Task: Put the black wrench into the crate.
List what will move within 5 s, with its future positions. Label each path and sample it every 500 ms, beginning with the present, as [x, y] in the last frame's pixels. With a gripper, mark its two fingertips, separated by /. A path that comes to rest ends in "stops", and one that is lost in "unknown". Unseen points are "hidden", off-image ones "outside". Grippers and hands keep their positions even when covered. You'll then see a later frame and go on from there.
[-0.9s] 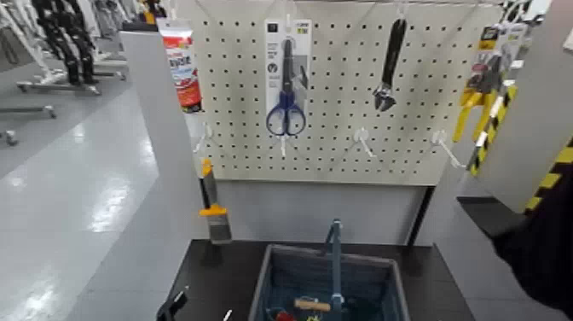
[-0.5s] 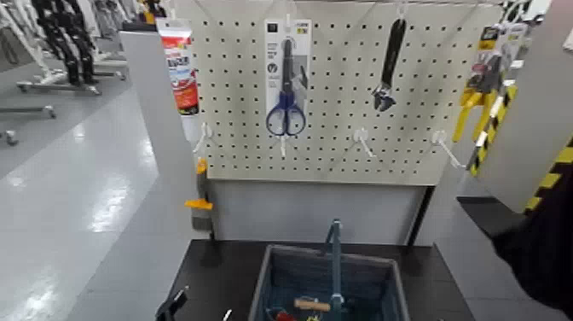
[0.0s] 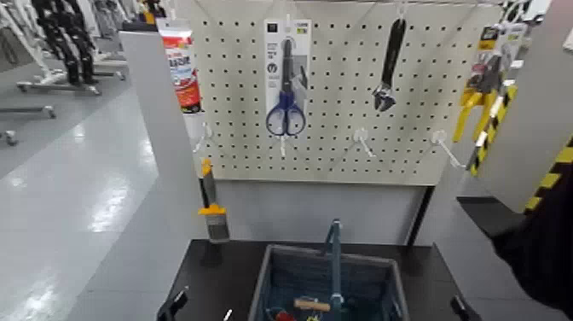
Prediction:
robot's left gripper: [186, 298]/[233, 316] [188, 297]/[234, 316] [191, 294]/[236, 313] [193, 293]/[239, 312] [195, 291]/[240, 311] stops
robot's right gripper: [396, 311]/[455, 303] [403, 263]/[459, 254] [403, 208]/[456, 196] [397, 166]/[448, 151] [397, 129]/[442, 112] [393, 103]/[428, 89] [382, 91]/[406, 78] [373, 81]/[385, 74] [377, 74]/[378, 73] [379, 69]/[380, 69] [376, 49]/[377, 48]

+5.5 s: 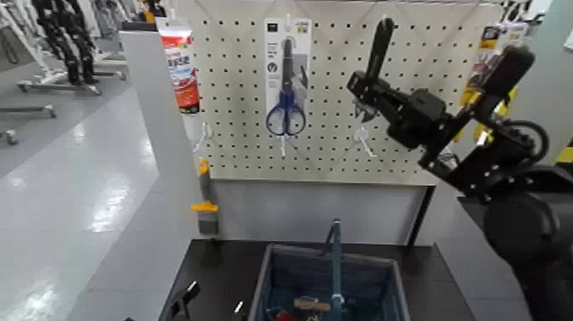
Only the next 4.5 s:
black adjustable wrench: [373, 69] [372, 141] [377, 195] [374, 226] hidden hidden hidden hidden hidden hidden
robot's right gripper: [354, 83]/[355, 82] [355, 149]/[356, 148] [362, 201]/[363, 201] [362, 235]/[363, 235] [355, 261]/[356, 260] [349, 274]/[353, 273] [346, 275]/[367, 269] [349, 274]/[377, 265] [363, 257]/[399, 242] [389, 284]/[436, 276]

